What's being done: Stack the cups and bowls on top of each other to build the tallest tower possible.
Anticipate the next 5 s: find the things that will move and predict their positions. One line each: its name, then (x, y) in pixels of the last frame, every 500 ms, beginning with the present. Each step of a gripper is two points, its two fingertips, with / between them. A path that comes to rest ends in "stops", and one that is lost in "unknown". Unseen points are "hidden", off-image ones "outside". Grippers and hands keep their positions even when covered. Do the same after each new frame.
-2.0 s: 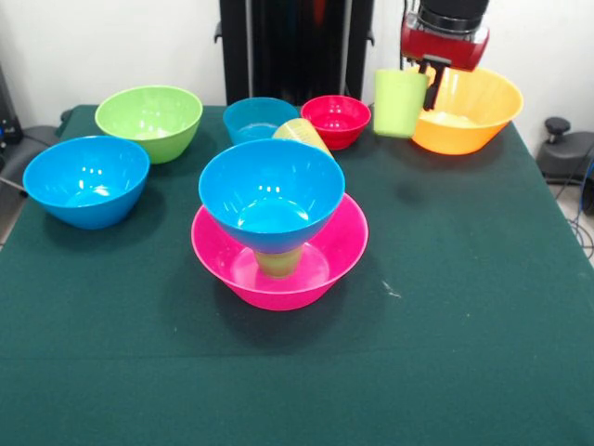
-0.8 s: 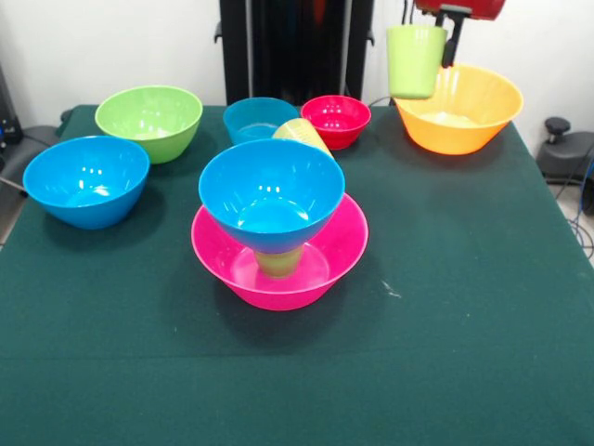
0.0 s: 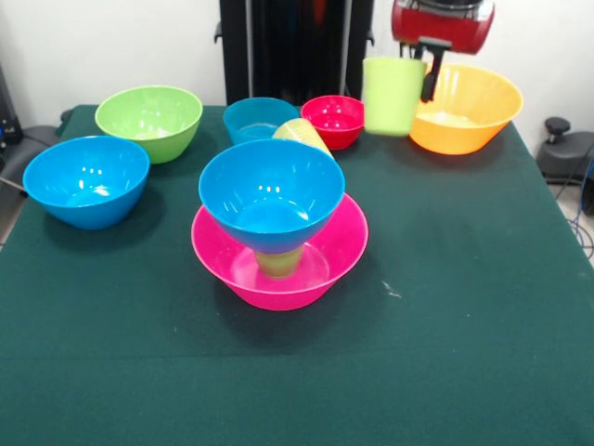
smooth light green cup: (392, 96) (390, 130) (389, 115) (380, 81) (370, 88) (343, 123) (312, 149) (291, 155) (287, 156) (287, 155) (281, 158)
gripper: (422, 101)/(422, 101) (418, 136)/(418, 136) (419, 126)/(419, 126) (411, 86)/(411, 86) (405, 90)/(405, 90) (383, 122)/(383, 122) (342, 153)/(342, 153) (325, 156)/(325, 156) (319, 157)/(319, 157) (319, 156)/(319, 156) (313, 157)/(313, 157)

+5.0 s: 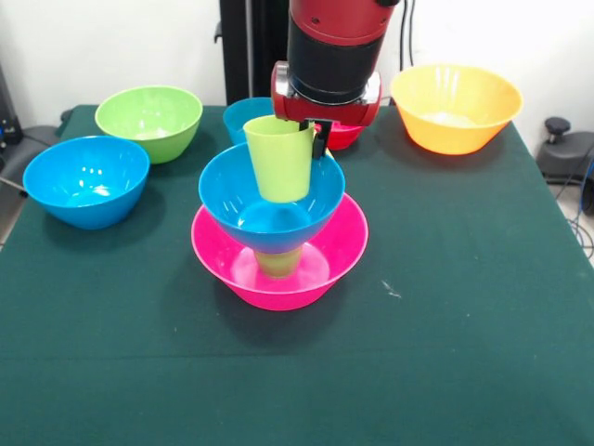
smooth light green cup: (280, 158) (285, 174) (287, 176) (287, 179) (285, 180) (283, 177) (282, 178) (281, 183) (282, 185) stops
gripper: (312, 159)/(312, 159) (315, 172)/(315, 172) (320, 181)/(320, 181) (318, 183)/(318, 183) (316, 181)/(316, 181) (314, 179)/(314, 179) (314, 180)/(314, 180) (313, 184)/(313, 184) (314, 190)/(314, 190) stops

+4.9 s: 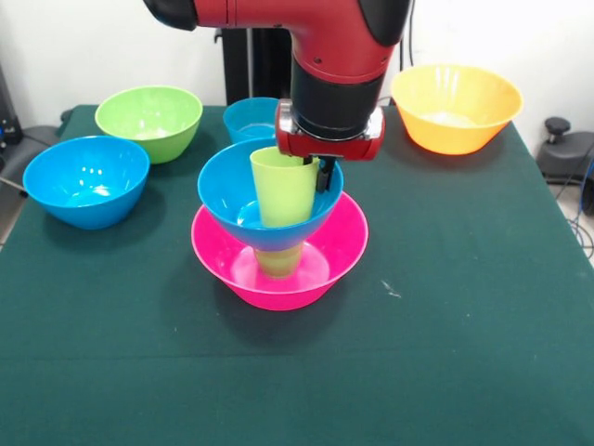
smooth light green cup: (285, 187) (286, 187) (280, 176) (279, 170) (279, 162) (276, 141) (269, 137) (269, 142) (271, 149) (273, 155) (272, 155)
blue plastic bowl: (270, 191) (270, 191) (270, 191) (270, 191) (270, 191) (270, 191) (270, 191) (270, 189) (268, 183) (264, 173) (260, 170)
ridged light green cup: (278, 243) (278, 243) (278, 243) (278, 243) (278, 243) (278, 243) (278, 243) (278, 242) (276, 239) (270, 232) (266, 230)
gripper: (316, 193)/(316, 193) (317, 189)/(317, 189) (313, 177)/(313, 177) (312, 171)/(312, 171) (312, 165)/(312, 165) (309, 141)/(309, 141) (296, 139)/(296, 139) (297, 138)/(297, 138) (299, 151)/(299, 151) (302, 156)/(302, 156) (302, 155)/(302, 155)

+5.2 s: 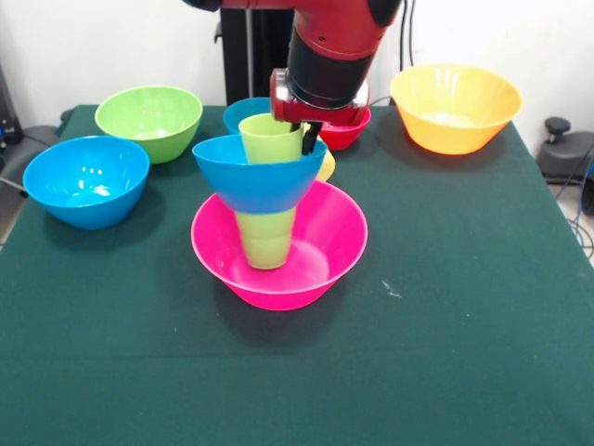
smooth light green cup: (272, 154) (270, 149) (277, 150) (292, 160) (299, 169) (296, 177) (278, 176) (253, 174) stops
blue plastic bowl: (260, 170) (262, 170) (268, 169) (277, 170) (282, 174) (276, 181) (261, 182) (244, 183) (250, 185) stops
ridged light green cup: (265, 230) (267, 230) (270, 229) (272, 229) (271, 232) (266, 236) (260, 240) stops
gripper: (301, 154)/(301, 154) (299, 149)/(299, 149) (305, 150)/(305, 150) (320, 164)/(320, 164) (331, 182)/(331, 182) (325, 186)/(325, 186) (309, 186)/(309, 186) (282, 179)/(282, 179) stops

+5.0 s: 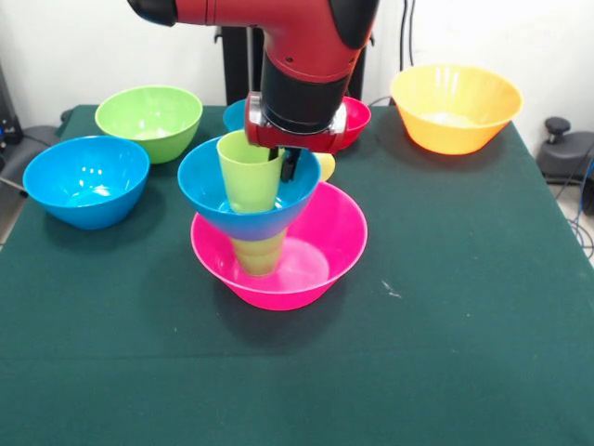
smooth light green cup: (251, 172) (252, 170) (253, 166) (253, 164) (267, 157) (265, 161) (256, 161) (256, 161) (256, 161) (252, 160) (247, 160)
blue plastic bowl: (250, 185) (252, 183) (257, 180) (265, 177) (260, 169) (255, 172) (248, 173) (248, 173) (248, 173) (245, 173) (240, 173)
gripper: (281, 181)/(281, 181) (282, 179)/(282, 179) (291, 176)/(278, 175) (303, 175)/(270, 172) (303, 175)/(270, 172) (302, 171)/(268, 168) (298, 166)/(264, 163) (298, 167)/(264, 163) (298, 167)/(264, 163) (298, 166)/(264, 163) (289, 137)/(253, 131)

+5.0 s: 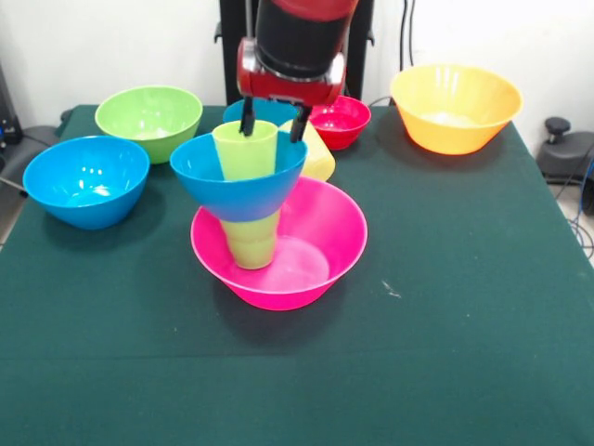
smooth light green cup: (247, 160) (253, 157) (267, 156) (279, 156) (272, 156) (261, 157) (260, 157) (270, 156) (279, 156) (272, 156) (263, 157)
blue plastic bowl: (240, 173) (250, 170) (270, 168) (284, 168) (274, 168) (260, 168) (259, 168) (272, 168) (283, 168) (274, 168) (262, 168)
ridged light green cup: (250, 230) (256, 228) (269, 226) (277, 227) (271, 227) (262, 227) (261, 227) (270, 226) (276, 226) (270, 226) (263, 227)
gripper: (290, 142)/(255, 137) (280, 93)/(243, 85) (288, 80)/(250, 71) (363, 122)/(325, 117) (425, 192)/(388, 189) (444, 238)/(408, 236) (442, 252)/(408, 251) (447, 269)/(413, 267) (444, 288)/(408, 286) (442, 290)/(406, 286) (458, 273)/(420, 270)

